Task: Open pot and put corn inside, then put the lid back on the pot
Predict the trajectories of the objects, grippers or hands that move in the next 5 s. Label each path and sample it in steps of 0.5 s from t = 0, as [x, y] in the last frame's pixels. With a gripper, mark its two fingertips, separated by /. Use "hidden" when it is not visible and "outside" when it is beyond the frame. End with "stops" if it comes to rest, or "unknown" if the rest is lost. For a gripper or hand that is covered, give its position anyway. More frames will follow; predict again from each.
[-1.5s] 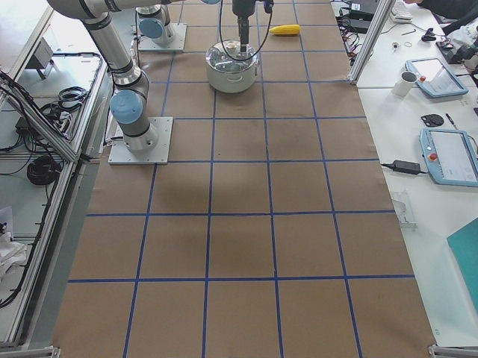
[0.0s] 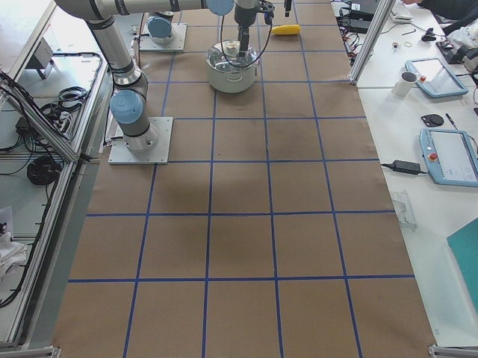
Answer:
glass pot lid: [232, 57] [232, 57] [232, 57] [232, 56] [232, 56] [234, 56] [237, 56] [239, 58] [240, 60] [241, 63] [241, 64]
yellow corn cob: [285, 30] [285, 30] [285, 31] [285, 29] [285, 24] [283, 20] [280, 19] [270, 23] [254, 33] [238, 44] [231, 53]
robot's left gripper: [283, 7]/[285, 15] [284, 23]/[287, 31] [283, 28]/[286, 36] [284, 32]/[285, 36] [285, 28]/[286, 31] [282, 20]/[283, 23] [281, 14]/[283, 17] [271, 32]/[272, 35] [251, 44]/[252, 48] [238, 50]/[239, 54] [233, 54]/[234, 58]
robot's right gripper: [241, 42]/[242, 56] [238, 38]/[238, 50] [232, 43]/[232, 53] [233, 44]/[232, 54] [232, 48]/[232, 54] [234, 43]/[233, 49] [238, 40]/[237, 47] [243, 49]/[242, 57] [243, 53]/[244, 61] stops

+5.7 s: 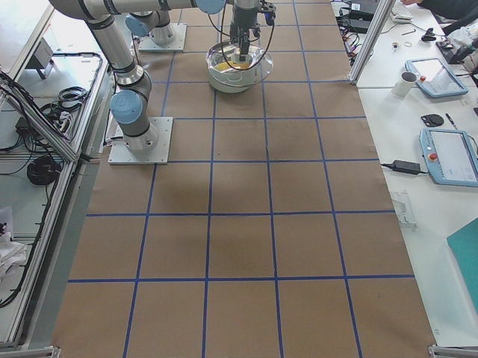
glass pot lid: [241, 64] [240, 64] [239, 60] [238, 55] [237, 52] [235, 54] stops
robot's left gripper: [232, 56]/[234, 64] [232, 43]/[235, 54] outside outside stops
robot's right gripper: [242, 53]/[243, 60] [241, 53]/[242, 61] [241, 52]/[242, 60] [241, 41]/[241, 47] [239, 42]/[238, 48] [236, 43]/[235, 49] [235, 44]/[234, 50] stops

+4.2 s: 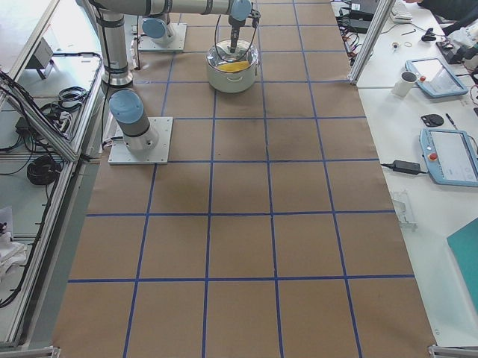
robot's right gripper: [233, 48]/[232, 53] [233, 47]/[232, 53] [233, 46]/[232, 52] [233, 47]/[232, 53] [232, 47]/[231, 53] [232, 47]/[231, 53] [232, 48]/[231, 54] [235, 41]/[235, 51] [250, 37]/[250, 50] [252, 40]/[251, 54] [249, 40]/[249, 54]

